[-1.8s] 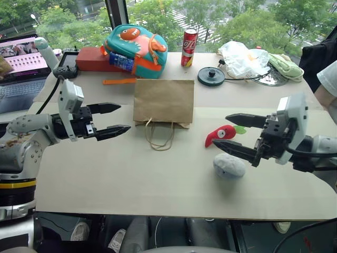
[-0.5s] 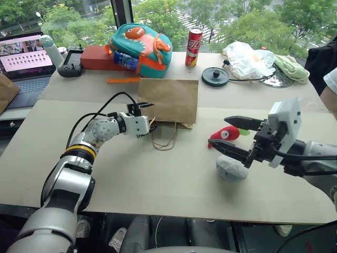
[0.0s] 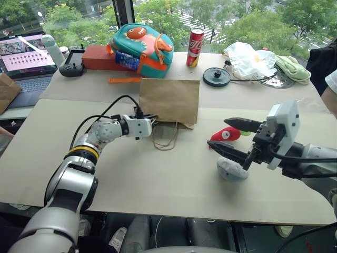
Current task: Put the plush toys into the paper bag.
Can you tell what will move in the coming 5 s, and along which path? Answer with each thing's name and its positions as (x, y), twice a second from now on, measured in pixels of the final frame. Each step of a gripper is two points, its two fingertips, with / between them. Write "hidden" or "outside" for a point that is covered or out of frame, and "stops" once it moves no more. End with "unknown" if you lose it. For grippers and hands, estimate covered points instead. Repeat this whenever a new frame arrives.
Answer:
red carrot plush toy: (228, 135) (227, 135) (225, 134) (224, 133) (224, 133) (224, 133) (224, 134) (224, 134) (223, 133) (224, 129) (234, 110)
grey round plush toy: (233, 168) (233, 168) (230, 167) (229, 166) (229, 166) (229, 166) hidden hidden (226, 166) stops
left gripper: (157, 115)/(158, 118) (157, 108)/(158, 110) (156, 104)/(158, 106) (158, 103)/(159, 105) (161, 100)/(162, 102) (163, 92)/(164, 94) stops
right gripper: (224, 121)/(206, 142) (223, 121)/(206, 141) (215, 122)/(199, 136) (194, 125)/(186, 130) (179, 128)/(175, 130) (171, 131)/(168, 133) (175, 126)/(172, 128) (195, 124)/(187, 126) (217, 127)/(202, 132) (218, 130)/(209, 134) (226, 120)/(222, 122)

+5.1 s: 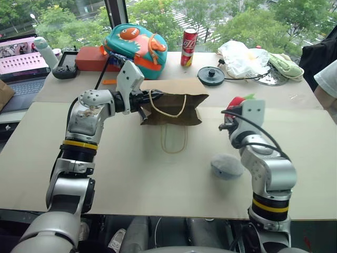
red carrot plush toy: (237, 105) (204, 113) (179, 115) (182, 108) (184, 102) (183, 104) (183, 105) (183, 106) (183, 106) (183, 105) (181, 104)
grey round plush toy: (227, 167) (227, 167) (227, 167) (227, 167) (227, 167) (227, 167) (227, 167) (230, 162) (218, 150) (183, 119) (186, 128)
right gripper: (229, 116)/(225, 118) (203, 128)/(200, 130) (180, 126)/(177, 129) (184, 116)/(180, 119) (192, 106)/(181, 111) (199, 106)/(182, 114) (224, 137)/(205, 149) (230, 149)/(216, 161) (219, 147)/(210, 153) (183, 118)/(174, 120) (185, 128)/(177, 129)

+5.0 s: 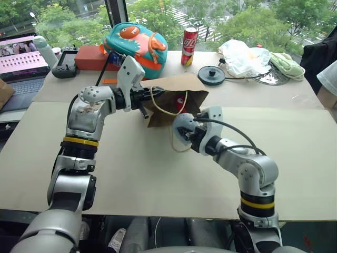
brown paper bag: (173, 100) (174, 101) (167, 90) (167, 100) (171, 103) (175, 104) stops
grey round plush toy: (186, 128) (177, 119) (172, 112) (180, 111) (173, 113) (166, 112) (166, 113) (166, 114) (167, 114) (168, 113) (169, 111)
left gripper: (164, 90)/(165, 91) (166, 90)/(167, 91) (169, 92)/(170, 93) (168, 94)/(170, 95) (172, 95)/(174, 97) (174, 96)/(175, 98) (174, 96)/(175, 98) (174, 96)/(175, 98) (174, 95)/(175, 97) (173, 91)/(174, 93) (173, 87)/(174, 89)
right gripper: (185, 128)/(177, 129) (177, 120)/(170, 123) (171, 111)/(163, 114) (180, 114)/(173, 117) (173, 116)/(166, 119) (165, 114)/(158, 118) (174, 119)/(163, 127) (182, 125)/(167, 136) (184, 130)/(172, 139) (187, 126)/(179, 132) (191, 123)/(187, 125)

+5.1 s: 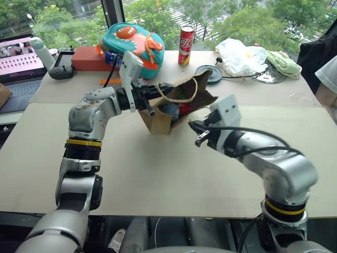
brown paper bag: (175, 103) (173, 107) (170, 110) (169, 111) (169, 111) (169, 111) (169, 111) (170, 112) (171, 112) (172, 112) (174, 111)
grey round plush toy: (170, 111) (171, 116) (167, 117) (165, 118) (165, 118) (165, 118) hidden hidden hidden hidden hidden
left gripper: (173, 86)/(174, 88) (168, 82)/(170, 85) (162, 86)/(164, 89) (141, 87)/(154, 92) (129, 102)/(138, 107) (130, 110)/(138, 118) (135, 115)/(145, 125) (141, 118)/(152, 129) (146, 120)/(160, 132) (156, 122)/(157, 124) (158, 121)/(160, 122)
right gripper: (191, 122)/(189, 123) (191, 108)/(182, 113) (191, 100)/(174, 110) (189, 89)/(170, 102) (185, 112)/(180, 116) (171, 129)/(169, 131) (165, 126)/(163, 129) (162, 123)/(160, 125) (159, 119)/(157, 121) (160, 119)/(157, 121) (163, 122)/(161, 124)

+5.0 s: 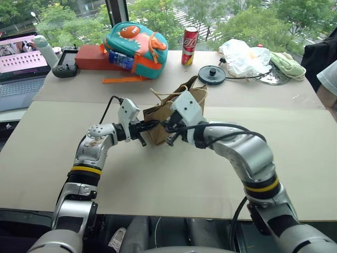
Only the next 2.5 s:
brown paper bag: (174, 111) (169, 116) (162, 142) (165, 162) (166, 166) (163, 166)
left gripper: (158, 121)/(160, 122) (149, 124)/(151, 126) (137, 140)/(139, 144) (139, 151)/(142, 160) (141, 155)/(143, 164) (131, 147)/(129, 159)
right gripper: (163, 122)/(161, 124) (202, 122)/(200, 124) (232, 122)/(231, 123) (227, 132)/(227, 134) (223, 137)/(222, 138) (221, 139)/(221, 140)

